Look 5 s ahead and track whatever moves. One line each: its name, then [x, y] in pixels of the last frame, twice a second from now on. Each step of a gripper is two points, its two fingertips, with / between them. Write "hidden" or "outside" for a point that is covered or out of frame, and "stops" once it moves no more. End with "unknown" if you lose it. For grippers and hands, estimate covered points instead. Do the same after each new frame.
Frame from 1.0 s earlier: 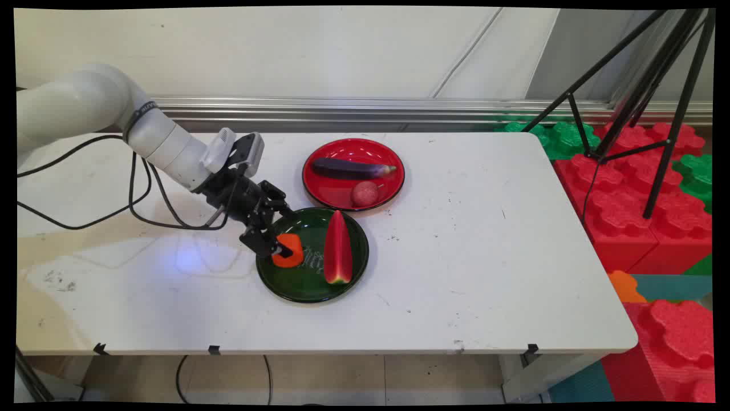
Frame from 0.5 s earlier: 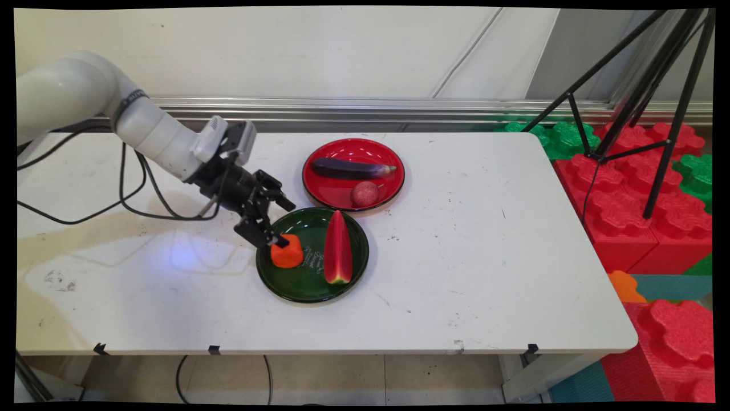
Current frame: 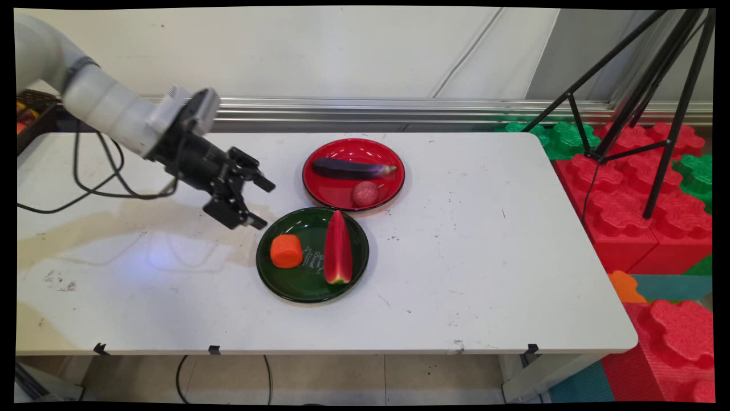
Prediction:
robot gripper: [265, 226]/[273, 188] [247, 205]/[255, 166] [231, 187]/[239, 149] [227, 175]/[234, 137] [244, 167]/[248, 129] [271, 160]/[274, 124] [293, 161]/[295, 126] [311, 164]/[314, 131] [328, 168]/[333, 136] [330, 172]/[339, 143] [332, 177]/[342, 149]

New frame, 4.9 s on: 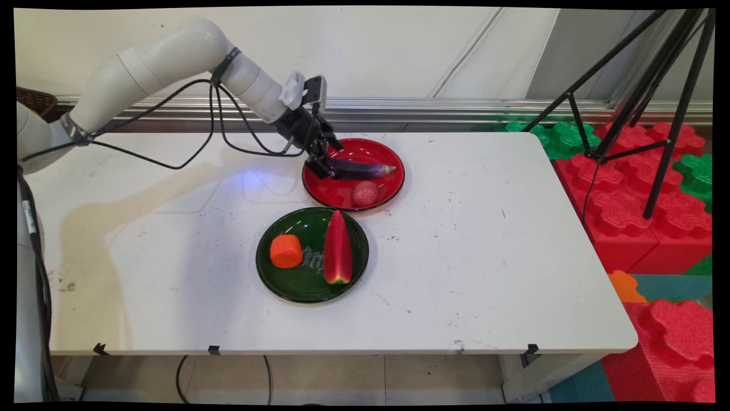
purple eggplant: [352, 170] [352, 170] [352, 169] [351, 168] [349, 167] [337, 163] [320, 153] [300, 148] [268, 157] [241, 169] [230, 183]
robot gripper: [332, 176]/[341, 148] [334, 179]/[343, 151] [337, 175]/[344, 155] [340, 170]/[346, 160] [338, 168]/[343, 158] [324, 164]/[330, 154] [308, 156]/[315, 145] [288, 151]/[296, 139] [255, 158]/[265, 146] [228, 171]/[239, 158] [219, 183]/[229, 170]

